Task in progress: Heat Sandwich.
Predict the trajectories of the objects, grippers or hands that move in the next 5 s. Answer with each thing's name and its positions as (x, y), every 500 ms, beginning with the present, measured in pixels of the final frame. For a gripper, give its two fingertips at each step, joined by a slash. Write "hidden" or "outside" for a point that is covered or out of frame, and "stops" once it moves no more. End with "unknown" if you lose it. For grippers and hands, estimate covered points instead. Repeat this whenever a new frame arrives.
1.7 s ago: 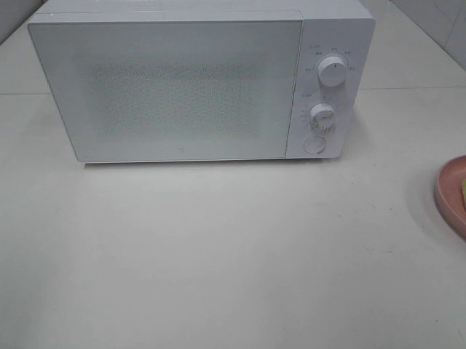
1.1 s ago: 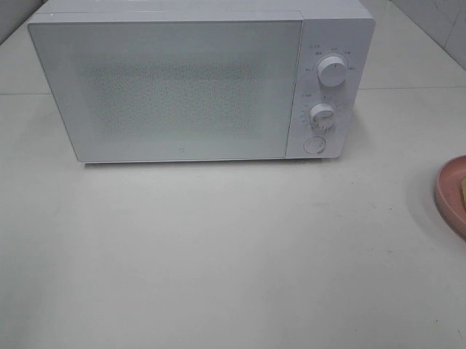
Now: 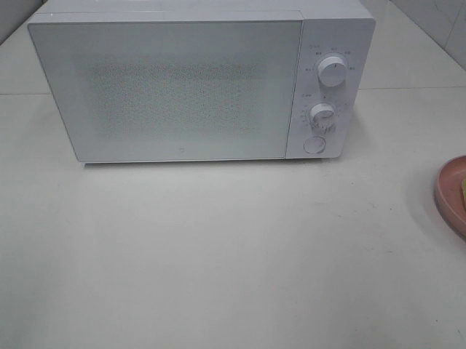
black robot gripper: outside outside (421, 89)/(430, 81) (405, 103)/(413, 95) (383, 122)/(390, 113) (347, 145)/(355, 138) (342, 161)/(349, 155) (347, 151)/(354, 144) (362, 147)/(365, 140) (360, 176)/(362, 169) (345, 175)/(346, 169)

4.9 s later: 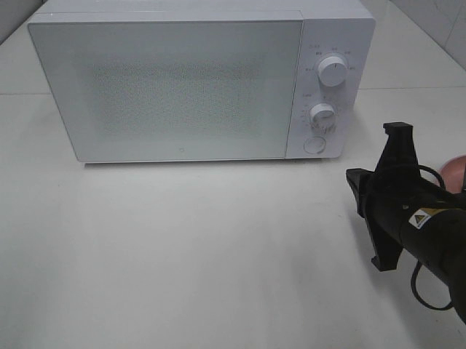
white microwave door: (173, 91) (173, 91) (173, 91) (173, 91) (173, 91) (172, 98) (150, 123) (117, 156) (111, 163) stops
black robot gripper: (348, 177)/(349, 171) (331, 166)/(333, 160) (315, 156)/(316, 149) (309, 149)/(311, 143) (311, 147)/(313, 141) (311, 147)/(312, 140) (310, 147)/(312, 140) (310, 147)/(312, 140) (310, 146)/(311, 140) (313, 163)/(316, 157) (317, 185)/(321, 178)

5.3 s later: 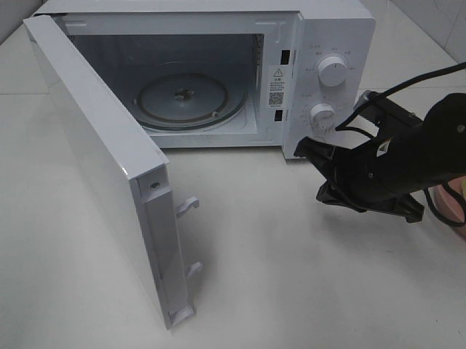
black robot gripper: (319, 198)/(325, 191) (350, 221)/(358, 216) (383, 235)/(394, 229) (417, 211)/(443, 196) (416, 218)/(443, 200) (408, 232)/(437, 210) (434, 228)/(450, 210) (444, 225)/(453, 211) (452, 229)/(459, 216) (461, 231)/(465, 218) (463, 216)/(465, 206)

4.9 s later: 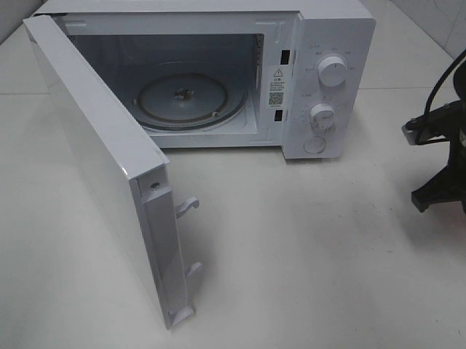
pink plate: hidden hidden hidden hidden hidden (426, 192) (389, 190) (344, 177) (315, 174) (310, 171) (295, 180)
sandwich: hidden hidden hidden hidden hidden (440, 173) (403, 168) (350, 161) (319, 160) (308, 153) (291, 163)
black robot gripper: (463, 217)/(465, 207) (463, 212)/(465, 202) (461, 226)/(465, 214) (451, 233)/(455, 221) (439, 238)/(443, 225) (425, 247)/(428, 234) (399, 251)/(400, 236) (365, 236)/(368, 222) (344, 230)/(347, 216) (349, 222)/(352, 208) (354, 221)/(357, 207)

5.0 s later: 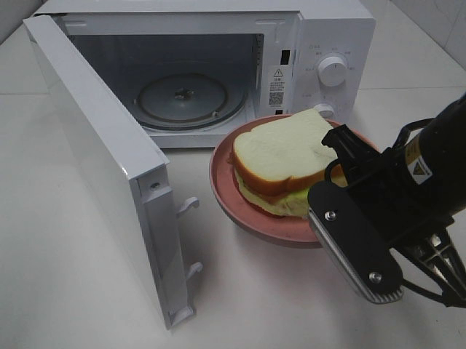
pink plate: (295, 180) (293, 173) (264, 161) (235, 148) (209, 136) (193, 123) (186, 116) (187, 109) (190, 102) (192, 100) (193, 99)
sandwich: (291, 163) (293, 156) (265, 145) (237, 134) (211, 123) (196, 112) (189, 106) (189, 101) (192, 95) (195, 91) (196, 89)
black robot gripper: (354, 221)/(357, 207) (355, 206)/(358, 192) (323, 190)/(325, 177) (290, 175)/(292, 163) (259, 161)/(261, 149) (237, 149)/(239, 138) (224, 142)/(226, 131) (216, 136)/(218, 124) (212, 130)/(213, 118) (210, 126)/(212, 115) (210, 129)/(212, 111)

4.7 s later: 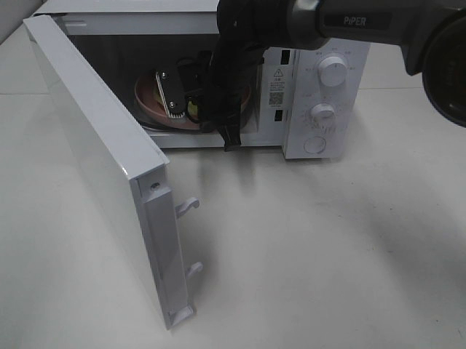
black robot gripper: (210, 125)/(211, 113) (210, 131)/(213, 109) (211, 137)/(215, 105) (226, 145)/(232, 112) (245, 159)/(251, 124) (269, 172)/(278, 137) (295, 190)/(305, 153) outside outside outside outside

